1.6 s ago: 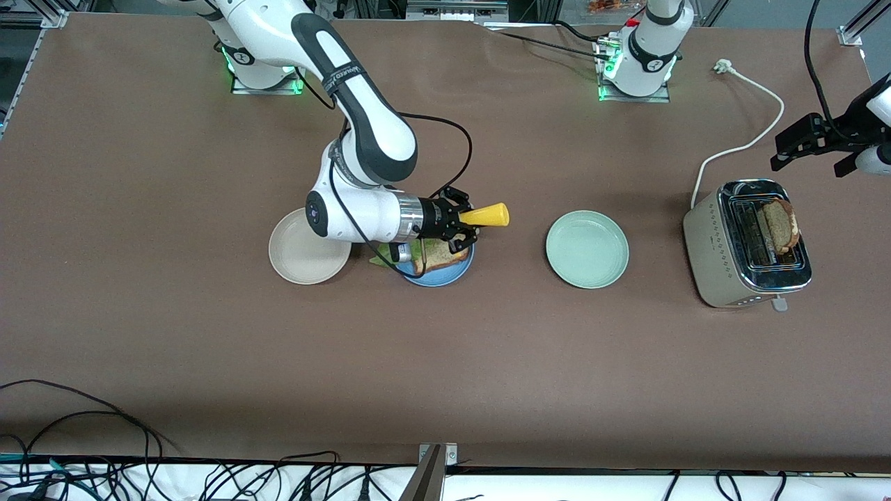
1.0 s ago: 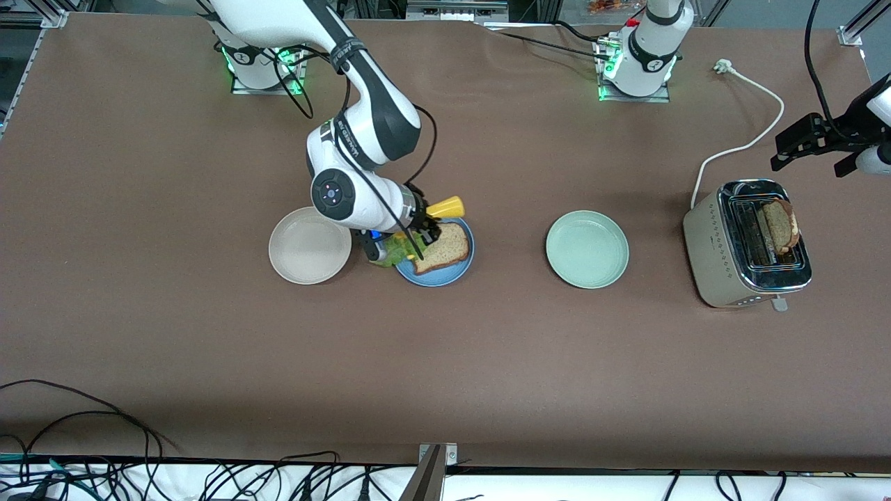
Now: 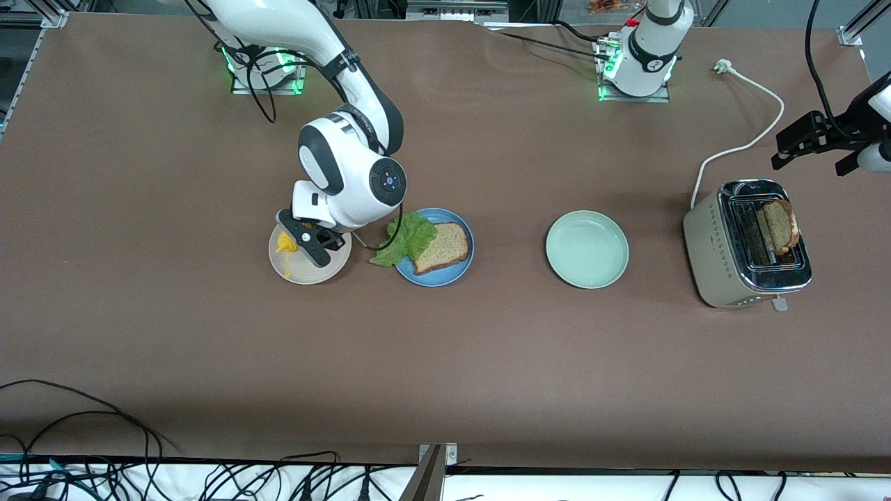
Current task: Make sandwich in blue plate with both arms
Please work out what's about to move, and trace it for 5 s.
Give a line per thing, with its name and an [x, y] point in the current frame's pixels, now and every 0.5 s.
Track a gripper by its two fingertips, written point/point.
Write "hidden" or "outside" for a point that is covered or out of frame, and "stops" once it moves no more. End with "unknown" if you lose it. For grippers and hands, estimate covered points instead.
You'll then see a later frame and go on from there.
yellow mustard bottle: [295, 242] [270, 243] [246, 243] [235, 241] stops
robot's left gripper: [776, 164]/[836, 169] [776, 159]/[836, 165] [774, 161]/[834, 166] [769, 165]/[828, 170] [769, 163]/[828, 169] [769, 164]/[827, 169] [769, 164]/[828, 170] [773, 164]/[831, 169] [773, 165]/[831, 170] [778, 171]/[834, 174] [787, 188]/[841, 188]
robot's right gripper: [299, 228]/[305, 235] [251, 242]/[255, 247] [222, 248]/[223, 252] [221, 252]/[222, 256] [219, 241]/[220, 245] [228, 240]/[228, 245] [223, 224]/[226, 249] [240, 216]/[246, 251] [263, 206]/[274, 241] [279, 188]/[293, 226] [249, 192]/[277, 229]

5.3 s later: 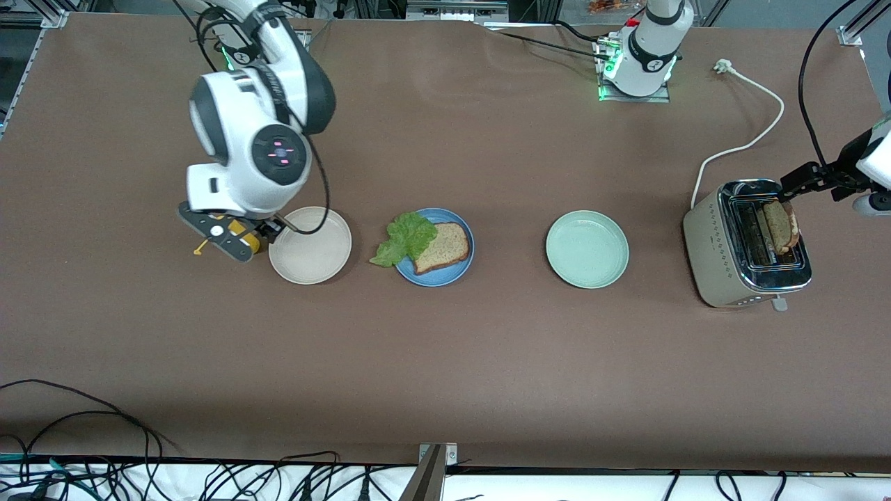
slice of toast: [778, 227] [778, 227] [778, 227] [784, 228] [796, 222] [767, 205] [662, 209] [558, 213] [479, 215] [429, 226] [413, 229]
robot's left gripper: [782, 198]/[832, 196] [782, 219]/[826, 215] [780, 230]/[813, 226] [791, 232]/[797, 231] [834, 222]/[838, 221] [798, 188]/[803, 188] [671, 186]/[675, 186] [567, 197]/[571, 197] [488, 202]/[491, 202] [439, 222]/[443, 221] [421, 226]/[424, 226]
robot's right gripper: [217, 201]/[255, 232] [168, 207]/[217, 226] [82, 222]/[134, 227] [55, 193]/[108, 194] [37, 175]/[91, 175] [28, 163]/[82, 165] [13, 160]/[68, 163] [7, 158]/[62, 162] outside/[51, 159] stops

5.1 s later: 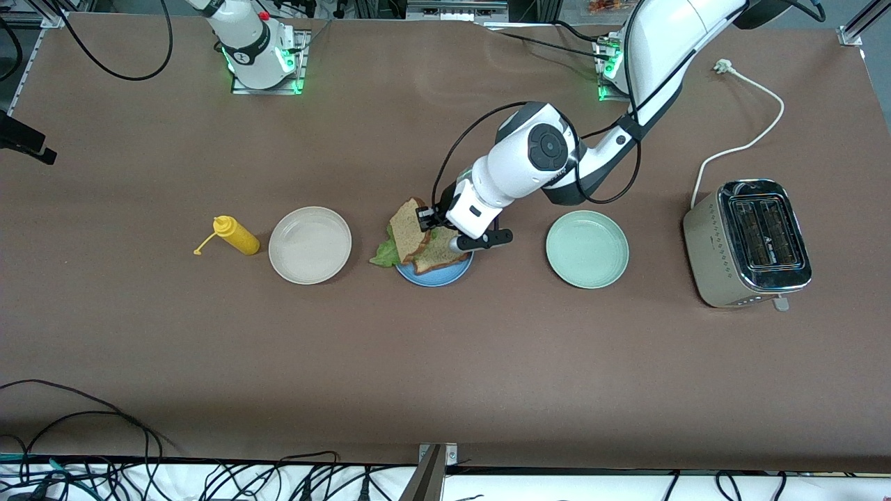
slice of toast: [409, 230] [412, 229] [422, 231] [436, 237] stops
robot's left gripper: [422, 226]/[424, 226] [425, 225]/[428, 224] [424, 224]/[441, 222] [452, 224]/[485, 220] [521, 223]/[565, 214] [624, 208]/[676, 204] [717, 172]/[773, 177] [779, 135]/[842, 143] [782, 134]/[845, 143] [762, 161]/[820, 171] [764, 163]/[823, 172]
robot's right gripper: outside/[52, 159] outside/[51, 159] outside/[51, 159] outside/[44, 158] outside/[44, 158] [1, 156]/[56, 160] [17, 154]/[75, 158] stops

